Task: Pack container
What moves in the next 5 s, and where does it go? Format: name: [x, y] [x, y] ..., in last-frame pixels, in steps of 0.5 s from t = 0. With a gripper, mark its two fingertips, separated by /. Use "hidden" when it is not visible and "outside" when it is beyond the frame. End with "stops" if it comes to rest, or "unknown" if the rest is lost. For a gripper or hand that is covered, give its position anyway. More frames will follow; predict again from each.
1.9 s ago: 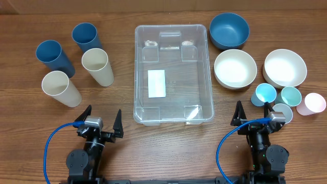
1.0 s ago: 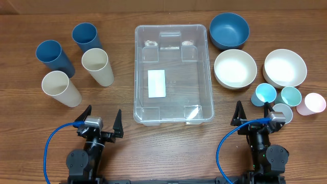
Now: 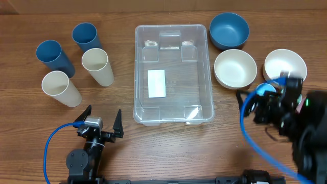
cream bowl: [235, 69] [235, 69] [235, 69] [235, 69] [234, 69] [234, 63] [229, 43] [165, 39] [163, 53] [162, 61] [162, 61]
robot's right gripper: [238, 89]/[264, 90] [237, 53]/[263, 61] [242, 51]/[267, 60] [236, 65]/[258, 74] [244, 68]/[256, 75] [246, 76]/[246, 76] [263, 49]/[263, 49] [188, 44]/[188, 44] [183, 53]/[184, 54] [177, 39]/[188, 39] [229, 25]/[238, 33]

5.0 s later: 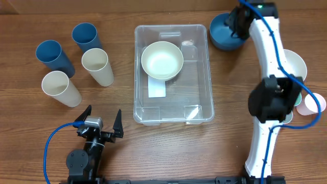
dark blue bowl: [229, 31] [228, 31] [232, 14] [179, 43] [164, 55] [163, 58] stops
cream bowl: [285, 68] [285, 68] [285, 68] [285, 68] [285, 68] [285, 68] [285, 68] [285, 68] [282, 66] [274, 59] [247, 41]
robot's right gripper: [229, 25]/[238, 33] [233, 41]/[238, 47] [240, 44]/[240, 44] [196, 50]/[196, 50] [184, 54]/[184, 54] [181, 47]/[190, 48] [318, 48]/[326, 56] [306, 76]/[313, 84] [295, 79]/[299, 83] [293, 78]/[293, 78] [278, 47]/[278, 47]

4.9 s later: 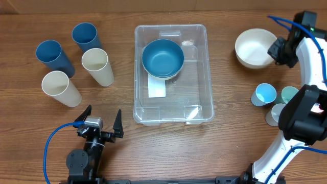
cream bowl: [256, 48] [211, 13] [191, 31] [171, 49] [163, 56] stops
small pink cup: [312, 104] [312, 104] [312, 104] [312, 104] [312, 104] [312, 104] [311, 103] [308, 100] [310, 59] [291, 29] [205, 43]
robot's right gripper: [276, 58]/[276, 58] [237, 19]/[237, 19] [190, 52]/[190, 52] [178, 56]/[187, 57] [260, 44]/[270, 49] outside [317, 110]/[320, 118] [313, 107]/[314, 109] [318, 106]/[318, 106] [279, 30]/[279, 30] [215, 47]/[216, 47]

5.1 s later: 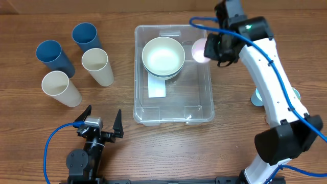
small pink cup: [202, 51] [192, 70] stops
small green cup: [288, 97] [288, 97] [288, 97] [288, 97] [289, 96] [293, 88] [265, 63] [197, 44] [194, 61] [195, 66] [195, 66]
robot's right gripper: [213, 55]/[213, 55] [202, 72]/[203, 72] [198, 61]/[203, 62] [276, 64]/[281, 67] [303, 96]/[306, 101] [292, 105]/[292, 105] [307, 51]/[307, 51] [208, 49]/[208, 49] [205, 64]/[205, 64] [204, 64]/[213, 67] [293, 77]/[300, 84]

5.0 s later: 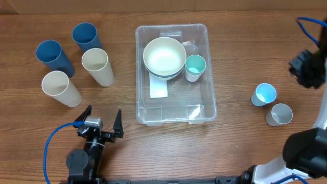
small light blue cup: [264, 95] [264, 95] [262, 90] [253, 45] [219, 52] [197, 59] [196, 63] stops
small grey cup: [279, 114] [279, 114] [279, 114] [279, 114] hidden hidden [279, 114] [279, 114] [279, 114] [279, 114] [271, 97]
robot's right gripper: [293, 77]/[300, 84] [271, 90]/[278, 95] [270, 97]/[270, 97] [264, 53]/[264, 53] [210, 56]/[211, 56] [205, 62]/[214, 64] [243, 66]/[252, 68] [284, 104]/[289, 111] [286, 116]/[288, 123] [283, 119]/[285, 126] [279, 115]/[279, 115]

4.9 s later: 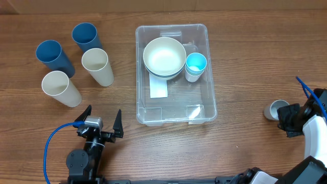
small grey cup: [277, 110] [245, 44] [228, 50] [210, 56] [196, 61] stops
robot's left gripper: [92, 107]/[119, 110] [92, 107]/[119, 110] [92, 107]/[119, 110] [92, 107]/[119, 110] [92, 107]/[119, 110] [91, 106]/[118, 109] [77, 77]/[108, 77] [96, 58]/[121, 59] [111, 66]/[113, 66] [112, 65]/[113, 65] [179, 81]/[179, 81]
robot's right gripper: [281, 120]/[281, 120] [251, 49]/[251, 49] [210, 59]/[210, 59] [197, 63]/[216, 69] [257, 37]/[281, 55] [308, 51]/outside stops

